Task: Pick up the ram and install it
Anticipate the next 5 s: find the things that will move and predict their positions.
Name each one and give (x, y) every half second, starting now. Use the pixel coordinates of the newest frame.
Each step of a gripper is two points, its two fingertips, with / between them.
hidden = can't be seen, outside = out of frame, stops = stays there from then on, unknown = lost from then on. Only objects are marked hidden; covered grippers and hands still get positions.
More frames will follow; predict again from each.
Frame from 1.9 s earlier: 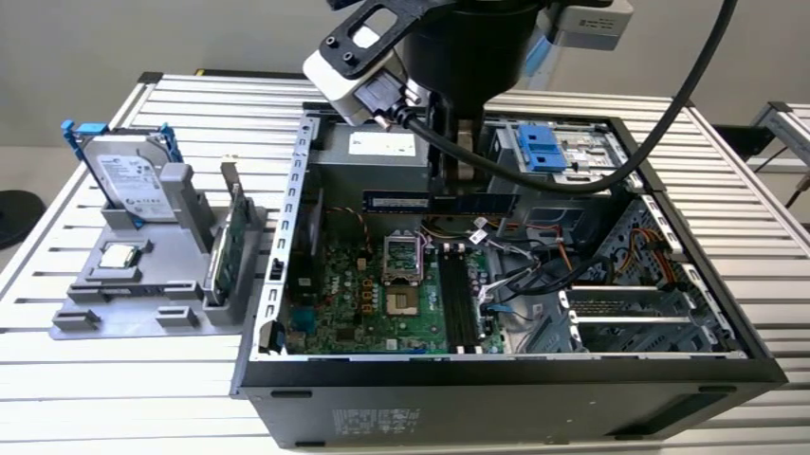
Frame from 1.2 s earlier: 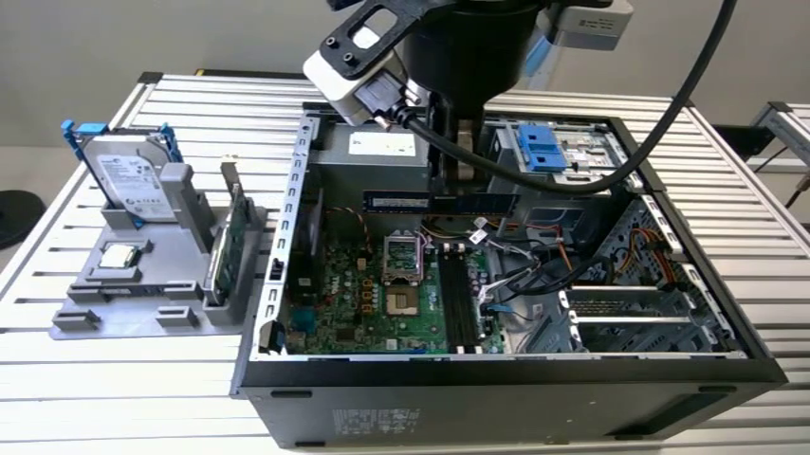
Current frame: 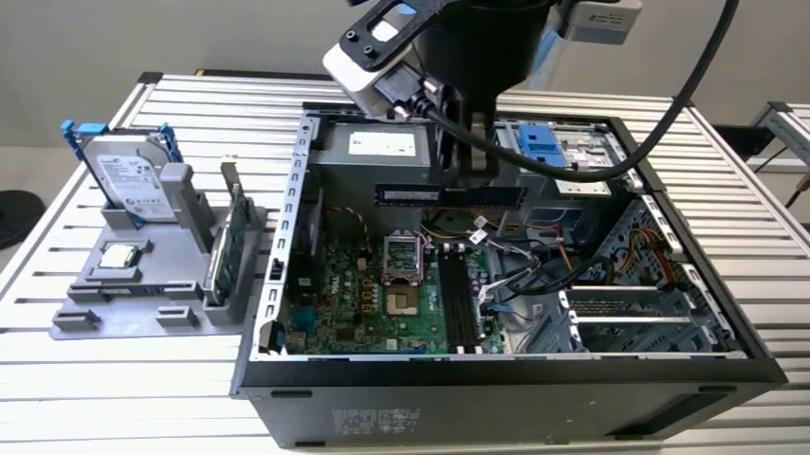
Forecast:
black RAM stick: (449, 196) (456, 192) (462, 189) (468, 186) (472, 182) (476, 178) stops
gripper: (448, 201)/(448, 201) (455, 197)/(455, 197) (461, 194)/(461, 194) (467, 190)/(467, 190) (472, 186)/(472, 186) (475, 181)/(475, 181) stops

